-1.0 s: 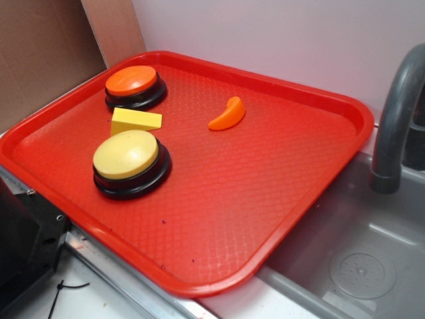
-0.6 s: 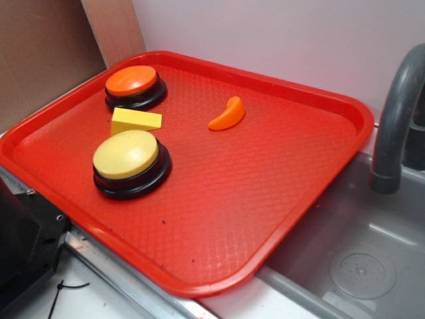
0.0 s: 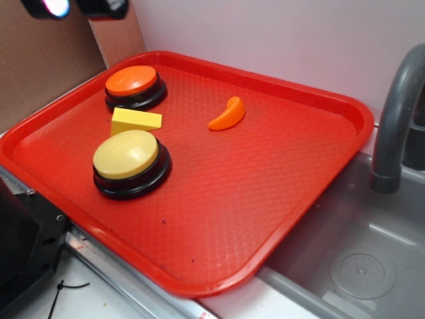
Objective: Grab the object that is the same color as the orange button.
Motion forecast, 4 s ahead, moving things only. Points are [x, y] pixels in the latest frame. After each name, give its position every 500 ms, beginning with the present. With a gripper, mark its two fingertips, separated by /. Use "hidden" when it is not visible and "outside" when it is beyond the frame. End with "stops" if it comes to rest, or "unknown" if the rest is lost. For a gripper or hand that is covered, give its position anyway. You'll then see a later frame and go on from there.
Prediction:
orange curved plastic toy: [229, 115] [229, 115] [229, 115] [229, 115] [229, 115] [230, 115] [216, 116] [198, 98] [191, 56]
robot's right gripper: [58, 16]/[106, 17] [124, 38]/[179, 31] [182, 73]/[234, 68] [203, 91]/[252, 89] [209, 106]/[256, 105] [219, 112]/[254, 109] [216, 116]/[240, 113] [201, 90]/[226, 89] [182, 28]/[210, 25]

